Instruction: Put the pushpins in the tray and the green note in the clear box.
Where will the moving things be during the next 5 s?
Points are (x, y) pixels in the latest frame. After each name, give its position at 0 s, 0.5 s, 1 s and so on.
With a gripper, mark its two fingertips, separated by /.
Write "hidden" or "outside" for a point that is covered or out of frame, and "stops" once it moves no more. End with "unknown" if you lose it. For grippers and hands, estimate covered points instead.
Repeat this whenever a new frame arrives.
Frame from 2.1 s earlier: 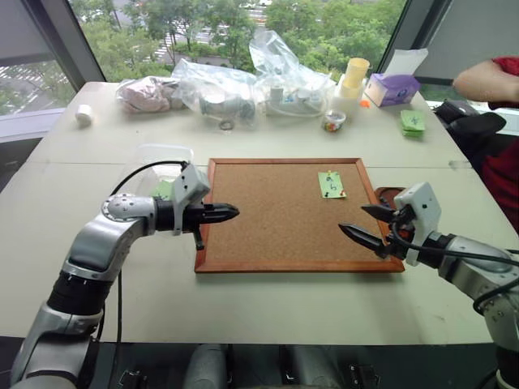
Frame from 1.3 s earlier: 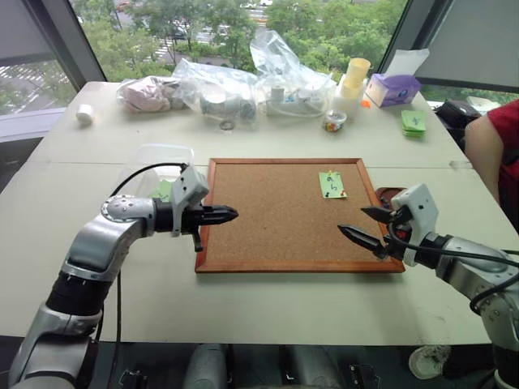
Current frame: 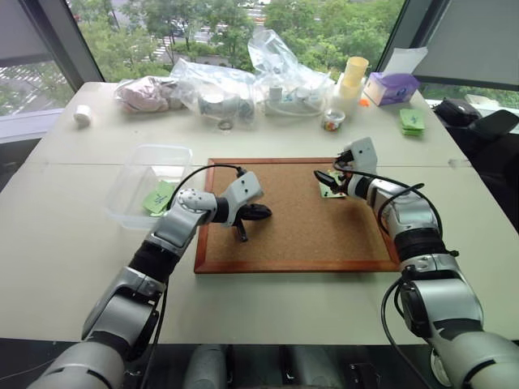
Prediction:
yellow pushpin: (329, 173) (327, 172) (325, 170) (326, 169) (337, 156) (349, 155) (392, 184) (390, 194) hidden (405, 210) (405, 210)
right gripper: (314, 171)/(338, 164) (324, 170)/(329, 169) (323, 169)/(327, 168) (324, 168)/(328, 167) (335, 156)/(339, 155) (346, 154)/(350, 153) (389, 183)/(393, 182) (386, 190)/(399, 187) (372, 183)/(398, 180) (329, 187)/(358, 180) (328, 191)/(350, 187)

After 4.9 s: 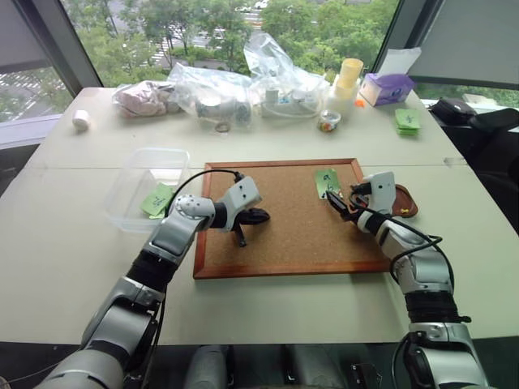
red pushpin: (340, 194) (339, 194) (356, 181) (404, 178) (399, 189) (396, 195) (395, 199) stops
right gripper: (326, 191)/(352, 186) (336, 190)/(341, 190) (354, 178)/(358, 177) (402, 176)/(406, 175) (392, 184)/(405, 183) (384, 186)/(407, 185) (368, 189)/(398, 186) (337, 193)/(365, 188) (306, 196)/(333, 190) (305, 195)/(326, 190) (321, 191)/(325, 191)

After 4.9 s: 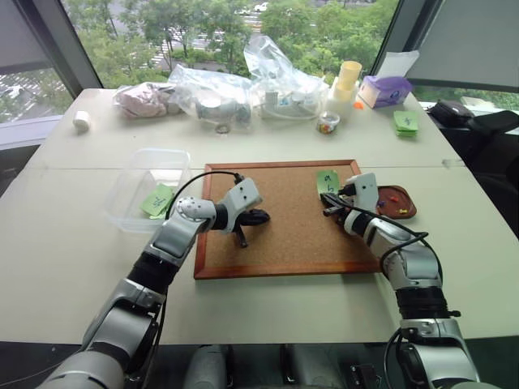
green paper note: (328, 185) (332, 173) (330, 159) (328, 148) (323, 149) (318, 151) (308, 159) (310, 175) (317, 185) (277, 173) (208, 148)
black pushpin: (323, 195) (327, 181) (326, 169) (326, 161) (321, 162) (320, 163) (361, 146) (389, 175) (393, 196) hidden hidden
left gripper: (270, 218)/(267, 215) (271, 218)/(268, 215) (299, 190)/(289, 183) (313, 135)/(304, 133) (328, 135)/(320, 133) (320, 144)/(316, 142) (308, 153)/(306, 151) (311, 170)/(308, 167) (319, 180)/(316, 177) (279, 167)/(276, 165) (211, 143)/(207, 140)
right gripper: (320, 194)/(324, 194) (325, 179)/(328, 178) (323, 167)/(327, 166) (323, 160)/(326, 158) (319, 162)/(322, 160) (318, 163)/(321, 161) (358, 144)/(362, 143) (383, 169)/(394, 168) (382, 184)/(406, 182) (347, 185)/(372, 175) (289, 182)/(311, 157)

